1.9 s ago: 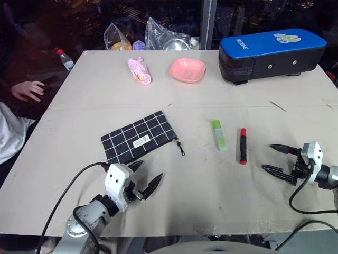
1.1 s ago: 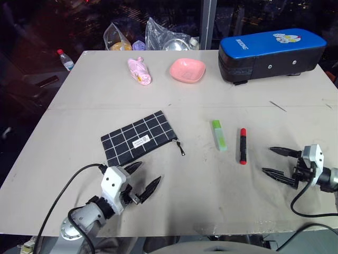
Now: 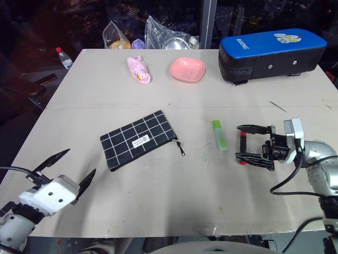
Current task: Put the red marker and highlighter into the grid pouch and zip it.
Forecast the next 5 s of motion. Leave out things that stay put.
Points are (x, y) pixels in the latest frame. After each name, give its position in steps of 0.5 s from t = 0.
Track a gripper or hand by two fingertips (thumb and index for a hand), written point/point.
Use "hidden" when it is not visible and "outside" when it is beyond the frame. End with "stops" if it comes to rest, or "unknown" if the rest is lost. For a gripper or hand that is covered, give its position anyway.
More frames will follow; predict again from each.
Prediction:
black grid pouch: (139, 140) (139, 140) (145, 137) (155, 131) (165, 122) (170, 115) (168, 113) (175, 114) (183, 116) (192, 117) (191, 117)
left gripper: (70, 149)/(96, 169) (80, 152)/(95, 174) (109, 140)/(118, 162) (132, 131)/(138, 153) (147, 124)/(153, 143) (157, 124)/(158, 133) (154, 125)/(155, 129) (159, 126)/(160, 129) (166, 128)/(167, 130) (173, 130)/(175, 131) (172, 127)/(176, 132)
right gripper: (237, 128)/(234, 155) (238, 129)/(236, 157) (239, 127)/(236, 155) (240, 126)/(237, 153) (241, 125)/(237, 153) (241, 125)/(237, 152) (241, 126)/(236, 153) (235, 120)/(231, 140) (228, 114)/(224, 125) (220, 107)/(218, 109) (220, 104)/(219, 107)

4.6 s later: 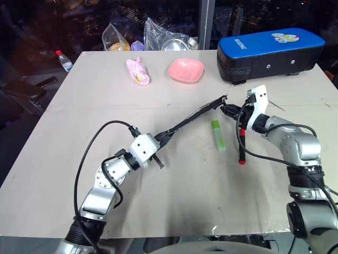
left gripper: (173, 130)/(175, 131) (172, 126)/(177, 132) (171, 122)/(179, 132) (171, 119)/(181, 132) (183, 121)/(185, 125) (183, 123)/(184, 124) (183, 122)/(184, 123) (178, 120)/(180, 122) (175, 116)/(177, 118) stops
right gripper: (222, 105)/(220, 108) (220, 104)/(219, 106) (218, 102)/(217, 105) (217, 102)/(215, 104) (217, 103)/(215, 105) (216, 104)/(215, 106) (206, 110)/(204, 113) (202, 116)/(201, 119) (195, 118)/(194, 121) (189, 117)/(188, 120) (180, 116)/(179, 118)

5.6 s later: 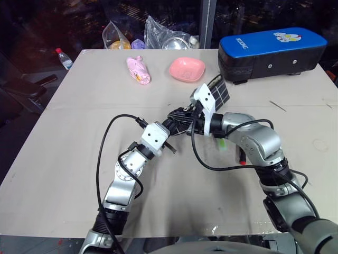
black grid pouch: (198, 110) (201, 116) (201, 116) (203, 117) (203, 117) (203, 118) (204, 118) (197, 112) (191, 112) (183, 110) (174, 106)
green highlighter: (219, 135) (220, 136) (221, 136) (221, 136) (221, 135) (222, 135) (220, 134) (214, 129) (218, 130) (216, 130) (215, 129)
left gripper: (178, 115)/(180, 117) (181, 111)/(183, 113) (182, 110)/(184, 112) (185, 112)/(187, 114) (190, 114)/(191, 116) (193, 117)/(195, 119) (194, 117)/(196, 119) (187, 106)/(190, 109) (189, 105)/(191, 107) (176, 104)/(178, 107) (161, 103)/(163, 105)
right gripper: (169, 113)/(168, 116) (198, 105)/(195, 113) (220, 100)/(219, 103) (220, 107)/(219, 109) (220, 102)/(219, 105) (221, 101)/(220, 104) (217, 110)/(216, 113) (194, 111)/(194, 114) (189, 105)/(189, 120) (205, 107)/(202, 125) (227, 115)/(220, 133)

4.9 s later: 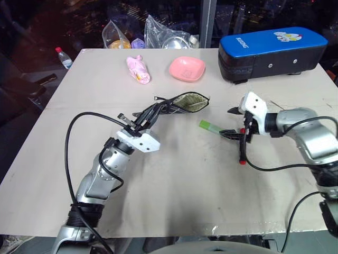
black grid pouch: (174, 106) (173, 105) (180, 111) (190, 112) (196, 113) (199, 114) (200, 115) (201, 115) (200, 115) (201, 115) (201, 112)
green highlighter: (214, 129) (216, 130) (227, 118) (211, 114) (197, 116) hidden hidden hidden hidden hidden hidden
red and black marker: (243, 146) (244, 147) (242, 146) (242, 146) (242, 146) (242, 146) (242, 146) (242, 144) (255, 107) (229, 110) (207, 112)
left gripper: (161, 103)/(163, 105) (161, 103)/(163, 105) (172, 110)/(174, 112) (181, 110)/(183, 112) (189, 110)/(191, 112) (189, 111)/(191, 114) (187, 115)/(190, 117) (188, 115)/(190, 117) (188, 115)/(190, 117) (193, 115)/(195, 117) (194, 114)/(196, 116)
right gripper: (227, 111)/(219, 132) (225, 128)/(221, 138) (238, 113)/(236, 124) (218, 107)/(217, 118) (198, 107)/(198, 116) (215, 120)/(209, 132) (247, 148)/(232, 153) (249, 151)/(244, 155) (267, 107)/(264, 115) (234, 107)/(233, 114) (208, 105)/(210, 114)
human hand: outside outside outside outside outside outside (40, 112)/(41, 117) (22, 111)/(24, 116) (25, 113)/(26, 118) stops

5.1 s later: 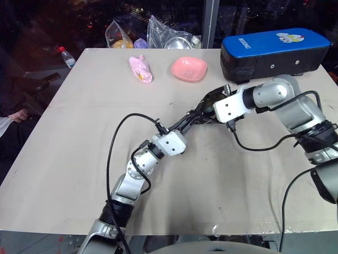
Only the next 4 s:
black grid pouch: (201, 111) (202, 112) (201, 115) (202, 116) (202, 117) (203, 118) (203, 117) (197, 115) (170, 101)
left gripper: (194, 114)/(196, 116) (193, 114)/(195, 117) (192, 115)/(194, 117) (192, 116)/(194, 118) (191, 116)/(193, 118) (190, 116)/(192, 118) (190, 116)/(192, 118) (182, 112)/(184, 114) (154, 99)/(157, 102)
right gripper: (204, 105)/(206, 114) (204, 97)/(203, 120) (201, 99)/(196, 126) (201, 103)/(198, 122) (201, 108)/(200, 117) (207, 109)/(207, 111) (223, 102)/(222, 105) (241, 95)/(237, 100) (249, 96)/(239, 108)

